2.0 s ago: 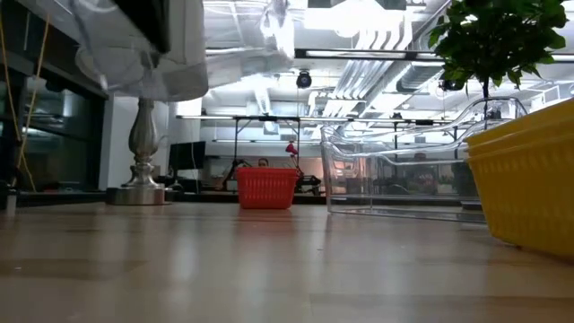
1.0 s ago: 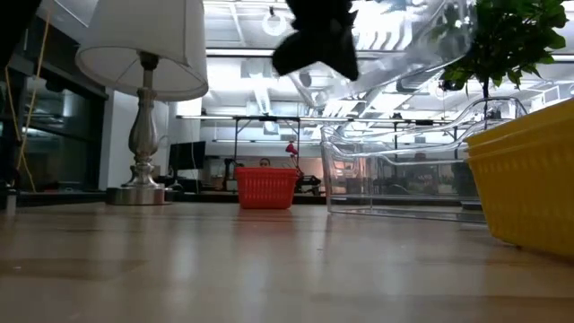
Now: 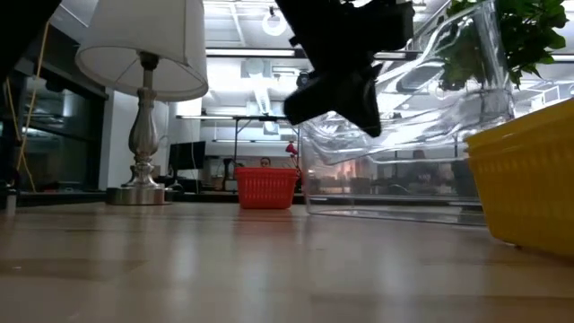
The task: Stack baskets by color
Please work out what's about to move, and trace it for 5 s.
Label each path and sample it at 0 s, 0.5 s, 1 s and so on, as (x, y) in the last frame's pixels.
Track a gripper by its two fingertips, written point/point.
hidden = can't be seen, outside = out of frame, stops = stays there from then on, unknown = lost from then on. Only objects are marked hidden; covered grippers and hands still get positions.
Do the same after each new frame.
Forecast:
clear plastic bin: (411, 95) (370, 104) (361, 102) (361, 114) (361, 125) (361, 127) (361, 127) (361, 127) (370, 127) (393, 134) (404, 143)
stack of clear plastic bins: (406, 168) (372, 167) (358, 165) (359, 165) (360, 165) (360, 165) (360, 165) (360, 165) (370, 165) (393, 166) (404, 169)
robot's left gripper: (378, 131)/(378, 131) (329, 136)/(329, 136) (318, 131)/(318, 131) (330, 126)/(326, 126) (332, 68)/(326, 57) (291, 16)/(290, 14) (235, 45)/(235, 45) (210, 31)/(210, 31) (208, 18)/(208, 18) stops
robot's right gripper: outside outside outside outside outside outside outside outside (351, 82)/(351, 82) (379, 135)/(379, 135) (393, 139)/(393, 139)

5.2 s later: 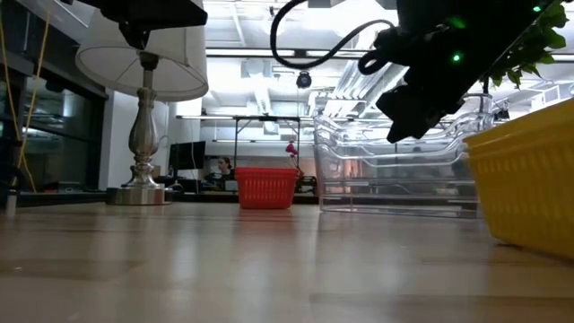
clear plastic bin: (404, 145) (402, 147) (391, 147) (381, 147) (348, 149) (329, 150) (318, 150) stops
stack of clear plastic bins: (404, 170) (402, 171) (391, 171) (381, 171) (348, 172) (329, 172) (318, 171) stops
stack of red baskets: (266, 188) (266, 188) (266, 188) (266, 188) (244, 188) (237, 188) stops
stack of yellow baskets: (558, 181) (558, 181) (554, 181) (550, 181) (549, 181) (549, 181) (549, 181) (549, 181) (549, 181) (524, 183) (464, 188)
robot's right gripper: (389, 140)/(389, 140) (404, 125)/(404, 125) (519, 162)/(519, 162) (477, 154)/(477, 154) (378, 151)/(378, 151) (308, 130)/(308, 130) (276, 105)/(276, 105) (394, 12)/(394, 12) (572, 129)/(572, 129) (487, 193)/(487, 193) (418, 183)/(418, 183)

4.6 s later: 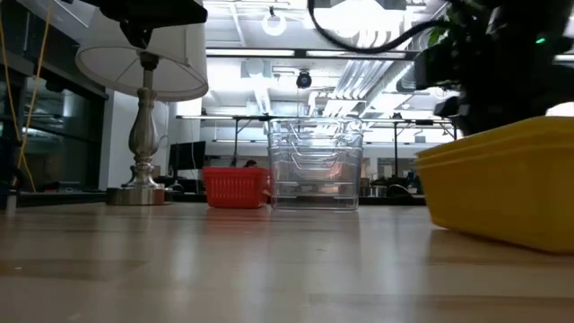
stack of yellow baskets: (518, 184) (460, 188) (446, 188) stops
robot's left gripper: (207, 15)/(207, 15) (207, 15)/(207, 15) (207, 15)/(207, 15) (215, 33)/(215, 33) (162, 67)/(162, 67) (144, 81)/(144, 81) (145, 82)/(145, 82) (145, 82)/(145, 82) (145, 82)/(145, 82) (145, 81)/(145, 81) (142, 52)/(142, 52)
robot's right gripper: (470, 192)/(470, 192) (412, 182)/(412, 182) (433, 149)/(433, 149) (431, 63)/(431, 63) (431, 62)/(431, 62) (444, 63)/(444, 63) (468, 19)/(468, 19) (466, 33)/(466, 33) (454, 73)/(454, 73) stops

